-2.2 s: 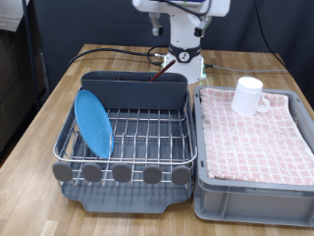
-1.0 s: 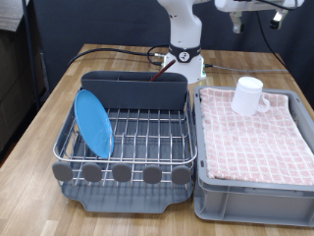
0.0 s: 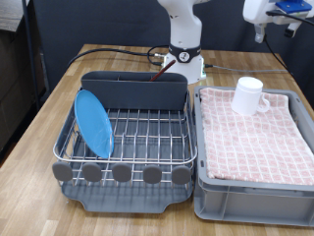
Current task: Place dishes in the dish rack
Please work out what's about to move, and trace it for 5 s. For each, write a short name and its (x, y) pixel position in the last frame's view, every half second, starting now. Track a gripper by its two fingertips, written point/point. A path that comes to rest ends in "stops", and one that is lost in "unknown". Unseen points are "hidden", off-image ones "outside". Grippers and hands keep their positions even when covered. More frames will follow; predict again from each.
gripper: (261, 41)/(285, 37) (267, 61)/(284, 53) (268, 64)/(285, 56) (279, 74)/(292, 65) (276, 87)/(289, 78) (273, 97)/(285, 87) (265, 103)/(276, 92) (258, 106)/(269, 96) (260, 106)/(267, 99) (263, 104)/(265, 102) (264, 102)/(265, 101)

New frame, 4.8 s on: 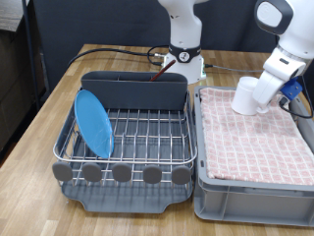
white mug: (248, 96) (247, 87) (245, 78) (244, 69) (233, 73) (224, 75) (215, 76) (207, 79) (200, 98) (195, 117) (191, 130)
gripper: (264, 104)/(265, 103) (264, 95)/(266, 94) (264, 78)/(265, 77) (259, 76)/(261, 76) (242, 78)/(245, 78) (237, 82)/(240, 82) (227, 76)/(230, 76) (218, 82)/(222, 82) (210, 103)/(214, 104) (204, 124)/(207, 124) (197, 134)/(200, 134)

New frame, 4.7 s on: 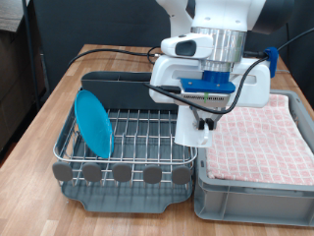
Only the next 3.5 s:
white mug: (194, 123) (189, 134) (186, 146) (185, 157) (182, 162) (180, 170) (181, 185) (181, 188)
gripper: (202, 129)/(205, 129) (194, 138)/(198, 138) (190, 154)/(193, 154) (188, 166)/(191, 165) (182, 171)/(185, 171) (179, 178)/(183, 178) (175, 183)/(191, 181) (174, 175)/(213, 167)

